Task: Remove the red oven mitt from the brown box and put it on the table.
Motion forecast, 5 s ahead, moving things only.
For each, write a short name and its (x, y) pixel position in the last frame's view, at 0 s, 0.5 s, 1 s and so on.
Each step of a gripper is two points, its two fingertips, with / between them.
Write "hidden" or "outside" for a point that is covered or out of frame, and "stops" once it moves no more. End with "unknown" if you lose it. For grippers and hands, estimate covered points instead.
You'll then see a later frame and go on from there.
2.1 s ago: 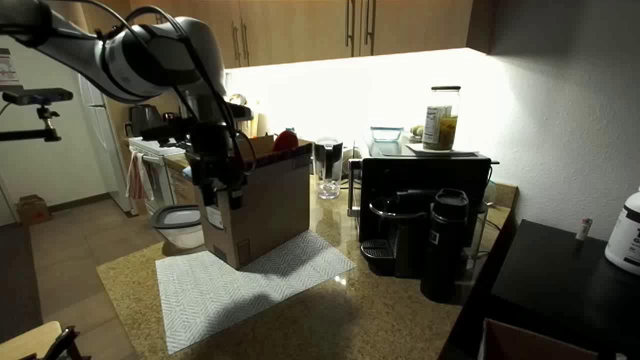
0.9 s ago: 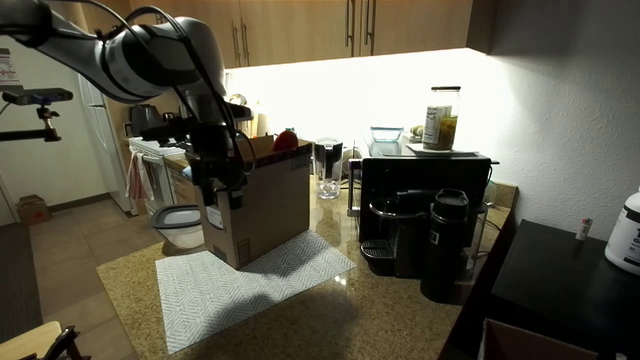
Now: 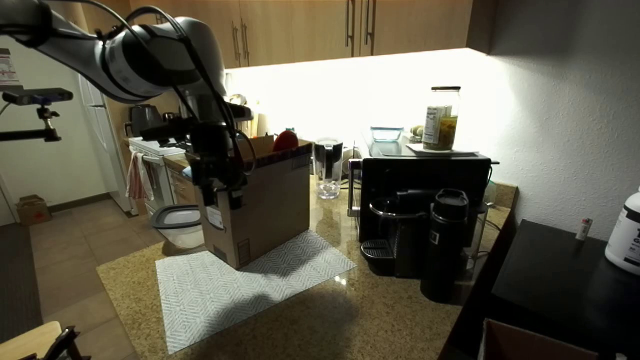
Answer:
gripper: (235, 209)/(211, 206) (235, 209)/(211, 206) (234, 205)/(210, 203) (213, 160)/(190, 160) (212, 108)/(189, 110) (224, 87)/(205, 89) (241, 84)/(224, 86) (257, 94)/(240, 97) (277, 110)/(260, 112) (294, 123)/(277, 124) (296, 132)/(279, 133)

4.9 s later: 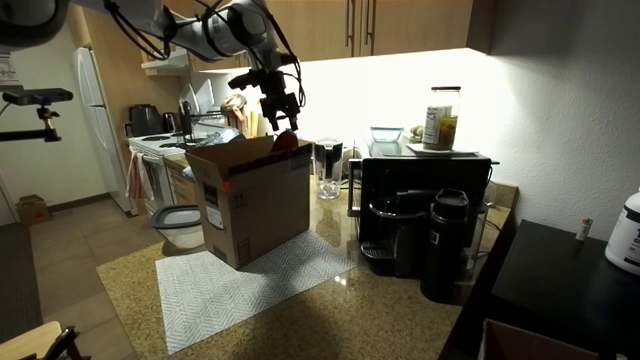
red oven mitt: (284, 180) (284, 180) (284, 180) (284, 180) (283, 179) (267, 157) (252, 140) (243, 132) (242, 136) (242, 143) (238, 146)
brown cardboard box: (252, 200) (252, 200) (252, 200) (252, 200) (252, 200) (247, 197) (243, 197) (239, 201) (236, 208) (237, 214) (237, 218)
gripper: (295, 130)/(278, 131) (300, 134)/(284, 134) (294, 141)/(278, 138) (292, 145)/(283, 143) (289, 145)/(287, 144) (271, 122)/(270, 122) (253, 95)/(251, 95) (244, 82)/(242, 83) (244, 93)/(242, 93) (245, 97)/(242, 97) (231, 99)/(228, 98)

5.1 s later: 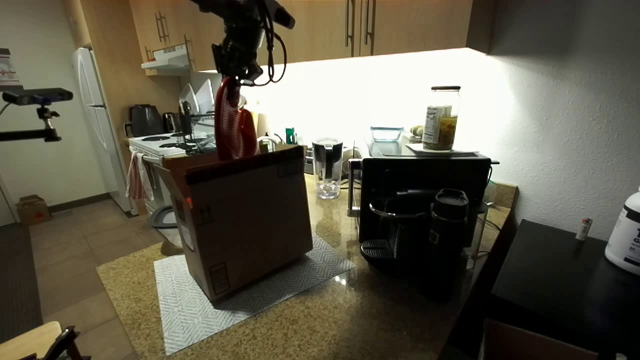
red oven mitt: (237, 146) (230, 145) (221, 134) (214, 123) (216, 120) (219, 116) (222, 112) (228, 107) (229, 108) (231, 101) (234, 90)
brown cardboard box: (237, 218) (236, 219) (224, 220) (210, 224) (211, 226) (212, 227) (214, 227) (226, 228) (240, 229) stops
gripper: (229, 100)/(226, 98) (213, 102)/(210, 100) (211, 88)/(208, 86) (205, 74)/(201, 71) (207, 73)/(204, 71) (209, 70)/(206, 68) (213, 65)/(209, 62) (218, 51)/(215, 49) (232, 51)/(228, 49) (231, 42)/(227, 41) (233, 22)/(230, 21)

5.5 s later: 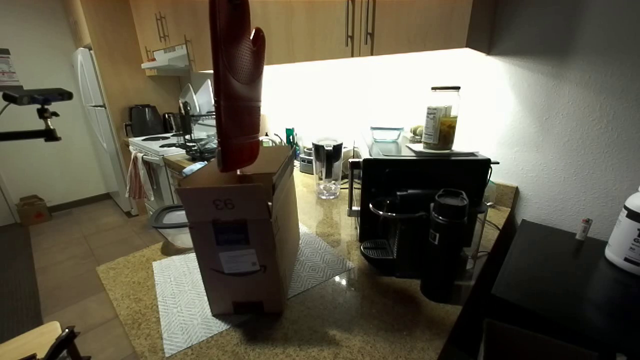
red oven mitt: (237, 80) (224, 62) (182, 56) (158, 71) (156, 102) (163, 137) (167, 171) (169, 191) (177, 200) (176, 195) (172, 213)
gripper: (234, 2)/(230, 1) outside outside outside (146, 39)/(142, 39) (161, 73)/(157, 74) (163, 106)/(159, 107) (166, 127)/(162, 128) (173, 133)/(169, 135) (171, 134)/(167, 136) (171, 152)/(168, 153)

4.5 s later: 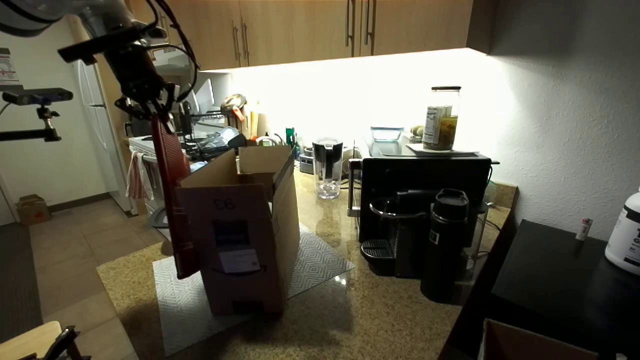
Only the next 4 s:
red oven mitt: (176, 194) (172, 212) (176, 230) (190, 238) (205, 241) (197, 252) (185, 264) stops
gripper: (171, 134)/(167, 135) (171, 151)/(167, 152) (179, 170)/(175, 171) (191, 177)/(187, 178) (209, 181)/(204, 183) (223, 171)/(205, 177) (226, 152)/(200, 162) (214, 139)/(188, 147) (208, 126)/(183, 132)

